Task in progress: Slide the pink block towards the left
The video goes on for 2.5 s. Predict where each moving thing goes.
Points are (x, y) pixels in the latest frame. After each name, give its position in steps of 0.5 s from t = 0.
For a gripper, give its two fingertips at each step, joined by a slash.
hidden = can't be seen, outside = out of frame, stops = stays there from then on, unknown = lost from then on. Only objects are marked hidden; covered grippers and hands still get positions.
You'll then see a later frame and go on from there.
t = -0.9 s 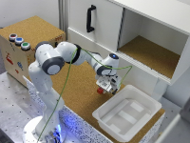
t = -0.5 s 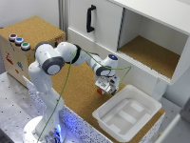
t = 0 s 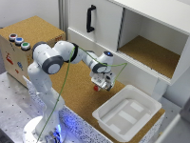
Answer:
pink block: (96, 88) (92, 84) (86, 81) (79, 78) (76, 77) (74, 76)
gripper: (101, 86)/(101, 86) (96, 81)/(96, 81) (90, 78)/(90, 78) (83, 74)/(83, 74) (79, 72)/(79, 72) (77, 69)/(77, 69)

